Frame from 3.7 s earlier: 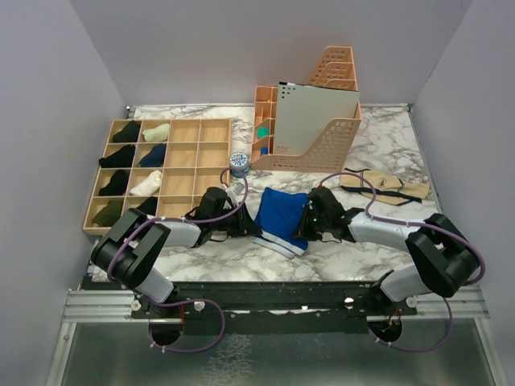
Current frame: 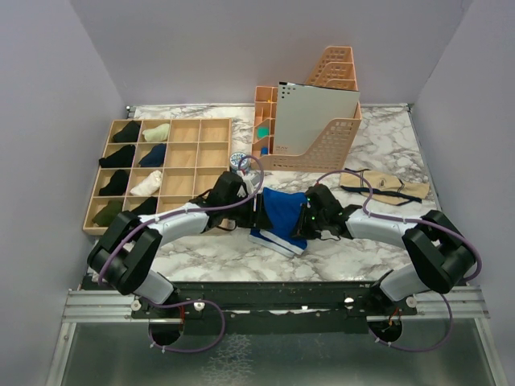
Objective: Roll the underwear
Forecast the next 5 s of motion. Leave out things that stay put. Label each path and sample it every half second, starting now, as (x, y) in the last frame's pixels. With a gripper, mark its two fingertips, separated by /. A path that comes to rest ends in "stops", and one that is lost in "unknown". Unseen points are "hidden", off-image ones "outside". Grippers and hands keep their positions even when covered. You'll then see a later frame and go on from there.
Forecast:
robot's left gripper: (263, 226)/(273, 226) (257, 228)/(269, 229) (257, 232)/(266, 232) (263, 228)/(265, 228) (264, 223)/(265, 223) (254, 235)/(255, 235) (257, 231)/(258, 231) (265, 216)/(266, 216) (268, 214)/(269, 214) stops
robot's right gripper: (291, 236)/(292, 236) (291, 236)/(292, 236) (291, 236)/(292, 236) (291, 236)/(293, 236) (293, 231)/(297, 231) (295, 233)/(299, 233) (286, 235)/(295, 235) (273, 244)/(285, 234) (274, 234)/(285, 223) (270, 231)/(276, 223) (273, 229)/(279, 223)

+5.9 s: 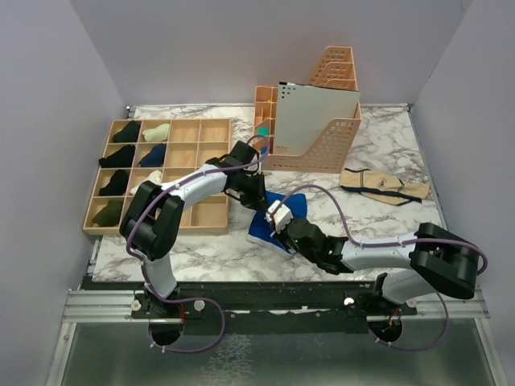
robot's left gripper: (269, 211)/(270, 210) (257, 224)/(258, 224) (248, 230)/(249, 230) (239, 235)/(246, 234) (239, 221)/(250, 220) (247, 233)/(254, 232) (248, 234)/(259, 234) (253, 218)/(268, 218) (259, 236)/(271, 234) (256, 241)/(266, 240) (251, 227)/(267, 226)
robot's right gripper: (273, 226)/(273, 226) (267, 241)/(267, 241) (261, 244)/(262, 243) (260, 250)/(263, 246) (283, 212)/(290, 211) (290, 212)/(292, 212) (305, 221)/(307, 221) (292, 220)/(296, 220) (282, 211)/(284, 211) (285, 202)/(288, 202) (284, 194)/(292, 193)

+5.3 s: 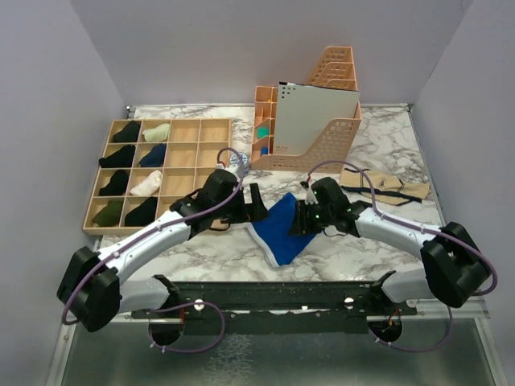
robot's left gripper: (244, 216)/(268, 214) (242, 248)/(264, 246) (257, 269)/(271, 267) (266, 264)/(276, 260) (271, 264)/(275, 263) (269, 264)/(277, 261) (269, 265)/(276, 262) (275, 265)/(280, 264) (276, 264)/(276, 264) (263, 261)/(263, 261) (265, 265)/(269, 264)
robot's right gripper: (288, 233)/(295, 232) (295, 241)/(302, 241) (312, 230)/(320, 233) (314, 230)/(321, 234) (316, 231)/(324, 235) (314, 226)/(322, 230) (311, 224)/(319, 227) (311, 224)/(319, 228) (315, 227)/(317, 227) stops

